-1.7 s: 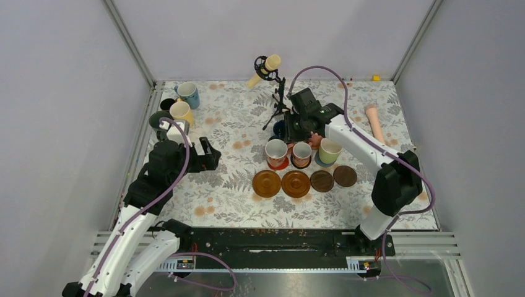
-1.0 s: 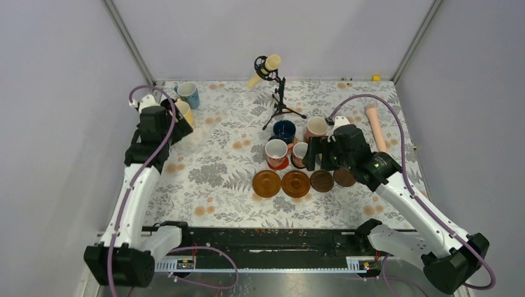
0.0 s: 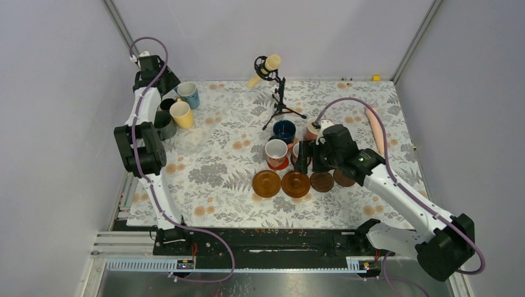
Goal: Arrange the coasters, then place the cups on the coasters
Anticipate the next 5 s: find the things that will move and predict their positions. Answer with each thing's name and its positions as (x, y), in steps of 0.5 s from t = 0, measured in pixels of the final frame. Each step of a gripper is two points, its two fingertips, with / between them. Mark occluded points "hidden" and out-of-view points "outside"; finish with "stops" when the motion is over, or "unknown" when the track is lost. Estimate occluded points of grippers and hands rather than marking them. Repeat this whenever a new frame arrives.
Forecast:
light blue mug: (188, 95) (190, 95) (191, 94) (192, 89) (195, 79) (216, 115) (220, 160) (221, 172) (221, 172) (226, 175) (270, 143)
robot's left gripper: (166, 89)/(176, 81) (174, 94)/(181, 88) (180, 95)/(181, 93) (182, 92)/(183, 91) (182, 78)/(183, 77) (206, 113)/(208, 112) (207, 156)/(209, 156) (209, 167)/(210, 167) (210, 166)/(212, 166) (204, 160)/(225, 161) (184, 146)/(210, 146)
robot's right gripper: (295, 167)/(314, 164) (293, 165)/(312, 163) (293, 163)/(312, 161) (294, 163)/(313, 161) (299, 159)/(318, 157) (301, 161)/(317, 163) (267, 169)/(284, 169) (232, 163)/(248, 164) (228, 167)/(233, 167) (236, 170)/(236, 170) (280, 143)/(280, 143)

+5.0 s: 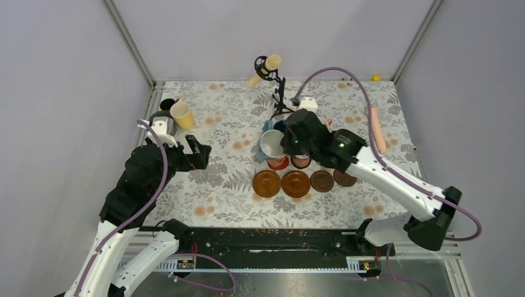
light blue mug: (272, 142) (337, 134) (358, 153) (352, 162) (351, 166) stops
robot's left gripper: (184, 146)/(210, 146) (191, 153)/(216, 153) (191, 153)/(217, 154) (191, 153)/(216, 154) (191, 154)/(217, 154) (191, 154)/(217, 154) (191, 154)/(217, 154) (190, 154)/(216, 153) (182, 134)/(202, 126) (171, 120)/(179, 113) (165, 109)/(172, 104)
robot's right gripper: (284, 142)/(284, 142) (353, 134)/(353, 134) (373, 163)/(373, 163) (364, 168)/(364, 168) (363, 171)/(363, 171) (362, 171)/(363, 172) (359, 164)/(367, 172) (353, 140)/(372, 156) (337, 150)/(355, 161) (332, 156)/(349, 164) (331, 157)/(348, 165)

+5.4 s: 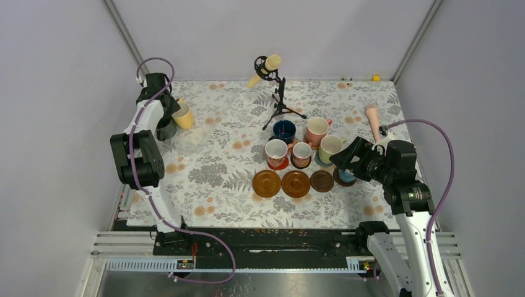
yellow mug: (182, 114) (185, 114) (190, 118) (197, 115) (224, 135) (236, 162) (238, 171) (239, 173) (250, 182) (286, 188) (318, 181)
robot's left gripper: (169, 114)/(175, 110) (173, 114)/(175, 112) (177, 115)/(178, 114) (184, 115)/(184, 114) (211, 132)/(212, 132) (224, 162)/(225, 162) (225, 166)/(226, 166) (226, 167)/(227, 167) (226, 160)/(233, 160) (213, 150)/(236, 151) (202, 145)/(227, 146)
robot's right gripper: (330, 157)/(346, 165) (330, 158)/(346, 165) (330, 159)/(345, 166) (330, 159)/(344, 167) (327, 161)/(339, 169) (279, 163)/(293, 167) (244, 156)/(258, 159) (243, 165)/(251, 166) (252, 171)/(252, 171) (308, 193)/(308, 193) (334, 176)/(334, 176)

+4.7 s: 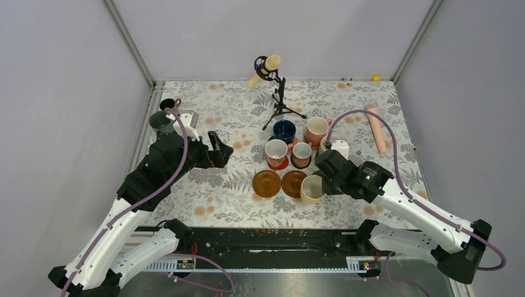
yellow mug: (313, 189) (322, 176) (322, 176) (322, 175) stops
robot's left gripper: (208, 147)/(232, 148) (200, 146)/(225, 148) (198, 148)/(224, 150) (198, 148)/(224, 150) (198, 149)/(224, 151) (198, 149)/(224, 151) (198, 149)/(224, 151) (197, 148)/(223, 150) (176, 129)/(203, 125) (164, 106)/(180, 101) (167, 106)/(180, 104)
robot's right gripper: (326, 186)/(326, 186) (335, 173)/(335, 173) (335, 173)/(335, 173) (335, 172)/(335, 172) (334, 170)/(334, 170) (336, 169)/(336, 169) (335, 169)/(337, 169) (332, 158)/(342, 157) (318, 157)/(340, 156) (312, 164)/(331, 162) (309, 166)/(328, 164)

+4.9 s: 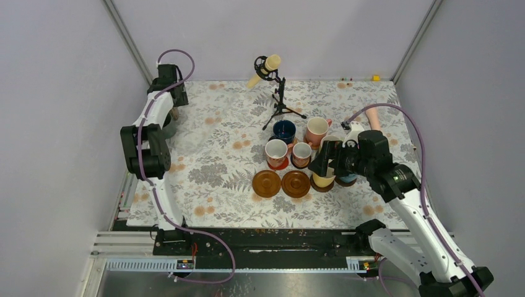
small brown striped cup with black interior: (170, 108) (170, 108) (181, 104) (196, 95) (233, 131) hidden hidden hidden hidden hidden hidden
robot's left gripper: (167, 106)/(180, 103) (172, 106)/(179, 104) (185, 102)/(186, 101) (201, 90)/(202, 90) (237, 127)/(238, 127) (278, 157)/(279, 157) (298, 177)/(299, 178) (302, 181)/(302, 182) (303, 181)/(304, 182) (304, 181)/(305, 182) (302, 177)/(308, 182)
robot's right gripper: (309, 166)/(329, 164) (308, 165)/(327, 164) (310, 166)/(329, 165) (324, 171)/(346, 172) (333, 175)/(356, 176) (339, 174)/(363, 178) (350, 172)/(372, 178) (350, 171)/(373, 178) (353, 171)/(375, 178) stops

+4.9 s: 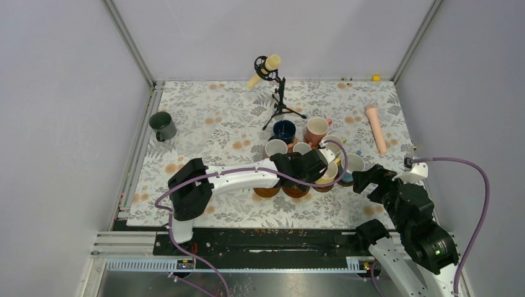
robot's left gripper: (303, 177)/(307, 182) (302, 168)/(310, 176) (299, 163)/(307, 170) (299, 173)/(304, 178) (301, 178)/(301, 179) (300, 179)/(302, 182) (299, 166)/(306, 174) (296, 146)/(302, 151) (287, 163)/(293, 166) (287, 165)/(293, 167) (289, 168)/(292, 169)

